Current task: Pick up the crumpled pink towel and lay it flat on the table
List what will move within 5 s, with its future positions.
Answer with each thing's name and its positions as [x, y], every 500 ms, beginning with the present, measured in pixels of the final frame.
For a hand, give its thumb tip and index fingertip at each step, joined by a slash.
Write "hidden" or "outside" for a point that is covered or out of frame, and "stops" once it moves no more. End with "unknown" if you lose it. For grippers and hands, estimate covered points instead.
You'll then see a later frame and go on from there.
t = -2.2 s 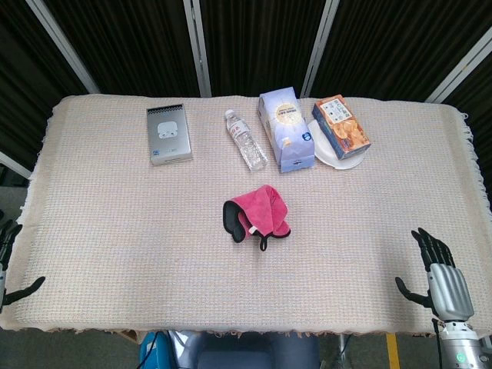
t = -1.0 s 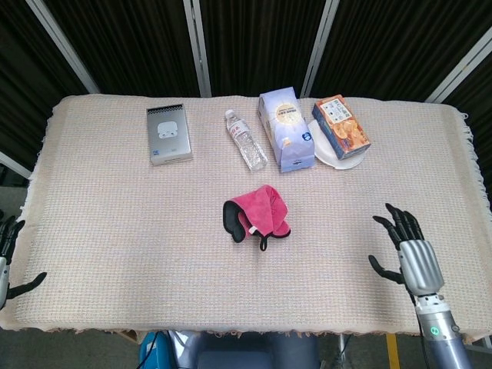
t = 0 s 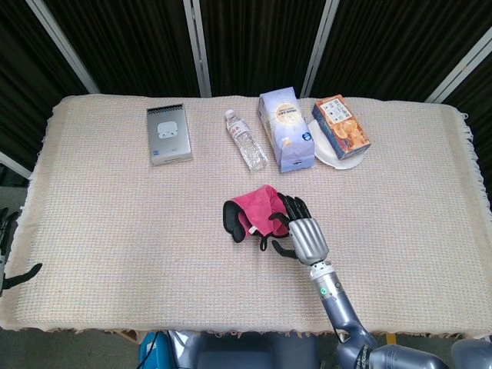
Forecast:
pink towel with black trim: [257, 214] [257, 214] [257, 214] [257, 214] [258, 215] [261, 208] [263, 192] [264, 190] [263, 183] [263, 175] [263, 173]
left robot hand: [41, 264]/[18, 213] [44, 265]/[21, 213] [45, 266]/[23, 214] [47, 267]/[25, 215] [51, 266]/[31, 214] [65, 260]/[47, 208] [91, 238]/[74, 185] [125, 203]/[111, 150] [160, 188]/[152, 141] [192, 181]/[189, 140] [207, 185]/[206, 145]
right robot hand: [273, 241]/[270, 218] [264, 238]/[264, 221] [264, 238]/[266, 228] [265, 237]/[268, 231] [272, 219]/[275, 214] [278, 180]/[280, 174] [277, 154]/[279, 147] [278, 149]/[280, 143] [274, 145]/[276, 138] [269, 140]/[270, 132] [266, 140]/[266, 132]

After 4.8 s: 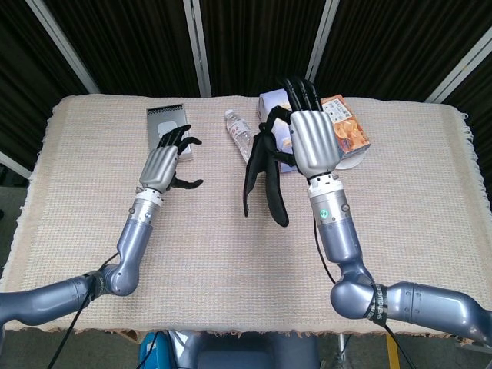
pink towel with black trim: [265, 172] [257, 174] [257, 178] [257, 179] [253, 182] [251, 182] [251, 181] [250, 181] [251, 181] [252, 181] [248, 176]
left robot hand: [202, 181]/[201, 143] [217, 195]/[216, 148] [236, 212]/[234, 157] [248, 222]/[244, 167] [249, 219]/[242, 166] [238, 200]/[228, 148] [235, 192]/[230, 169] [223, 189]/[220, 171] [218, 187]/[217, 178] [212, 181]/[214, 170] [203, 163]/[207, 149]
right robot hand: [267, 140]/[268, 131] [263, 141]/[264, 133] [259, 145]/[260, 136] [258, 146]/[259, 138] [253, 152]/[255, 144] [253, 155]/[256, 146] [258, 155]/[261, 145] [263, 153]/[265, 144] [266, 152]/[268, 144] [272, 152]/[274, 145] [285, 156]/[288, 147]

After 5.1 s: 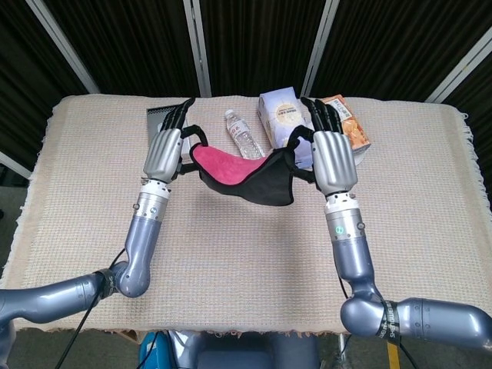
pink towel with black trim: [248, 175] [249, 170] [256, 167] [253, 192] [245, 208] [240, 218] [237, 226] [236, 231] [234, 234] [234, 239] [234, 241]
left robot hand: [202, 160]/[206, 146] [202, 152]/[206, 137] [207, 157]/[211, 141] [203, 191]/[206, 178] [193, 220]/[194, 209] [188, 241]/[189, 234] [187, 251]/[189, 239] [185, 256]/[188, 245] [179, 261]/[182, 251] [181, 274]/[185, 231] [164, 264]/[167, 211]
right robot hand: [287, 156]/[290, 148] [301, 151]/[304, 144] [308, 151]/[310, 144] [303, 184]/[305, 178] [299, 221]/[301, 215] [298, 250]/[299, 244] [286, 261]/[288, 256] [276, 271]/[278, 266] [271, 276]/[273, 271] [271, 288]/[271, 243] [272, 290]/[272, 241]

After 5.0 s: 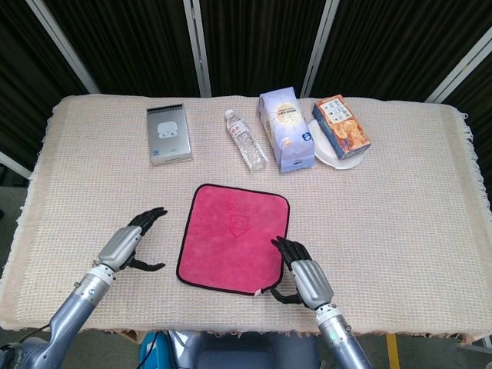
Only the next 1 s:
left robot hand: [164, 264]/[167, 211] [125, 247]/[115, 191] [65, 272]/[46, 220]
right robot hand: [272, 290]/[272, 241] [315, 265]/[323, 216] [360, 264]/[367, 216]

